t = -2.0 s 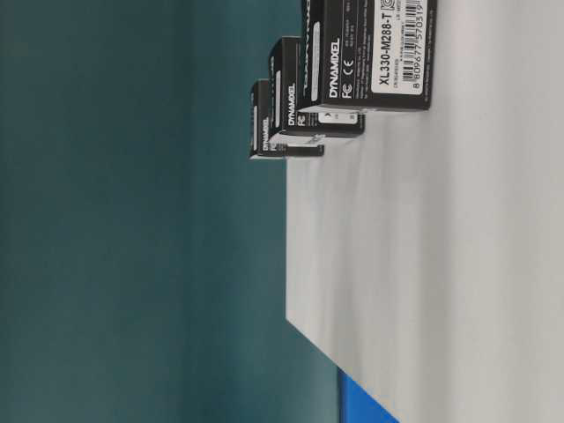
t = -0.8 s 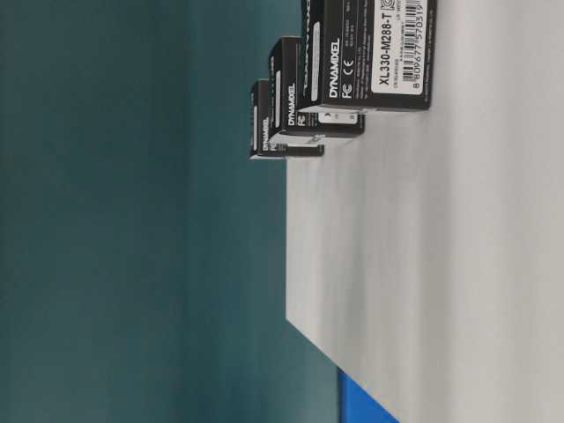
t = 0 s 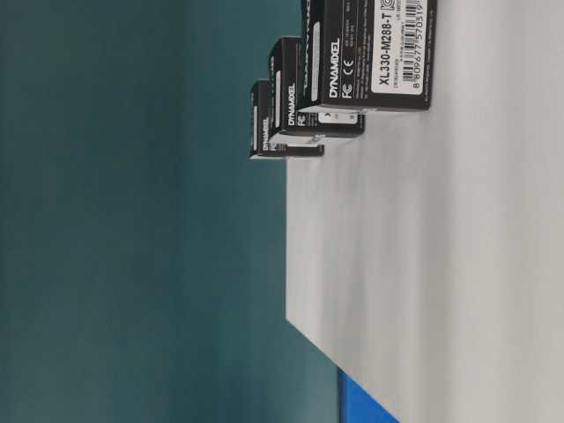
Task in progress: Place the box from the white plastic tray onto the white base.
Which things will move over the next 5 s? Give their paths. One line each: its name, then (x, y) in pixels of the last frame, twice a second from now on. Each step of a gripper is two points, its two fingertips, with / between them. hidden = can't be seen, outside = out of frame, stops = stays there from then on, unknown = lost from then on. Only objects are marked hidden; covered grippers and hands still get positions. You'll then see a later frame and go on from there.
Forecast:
black and white Dynamixel box: hidden hidden hidden hidden hidden hidden hidden (287, 7) (405, 19) (467, 23) (467, 26)
black robot gripper: outside outside outside outside outside outside outside outside (349, 2)/(349, 0) (401, 7)/(401, 0) (403, 11)/(403, 0)

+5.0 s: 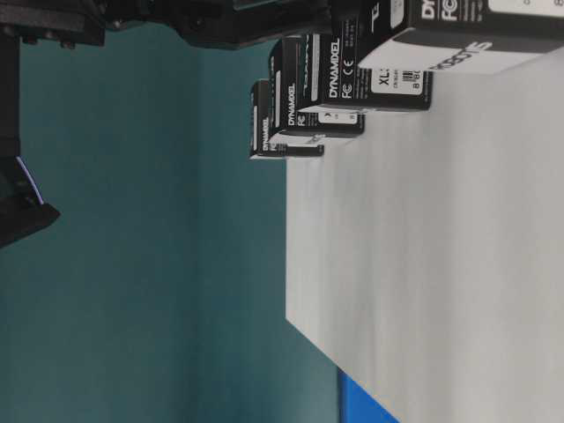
black robot gripper: (404, 11)/(404, 0) (402, 19)/(402, 0) (404, 32)/(404, 0) outside outside outside outside outside outside outside outside

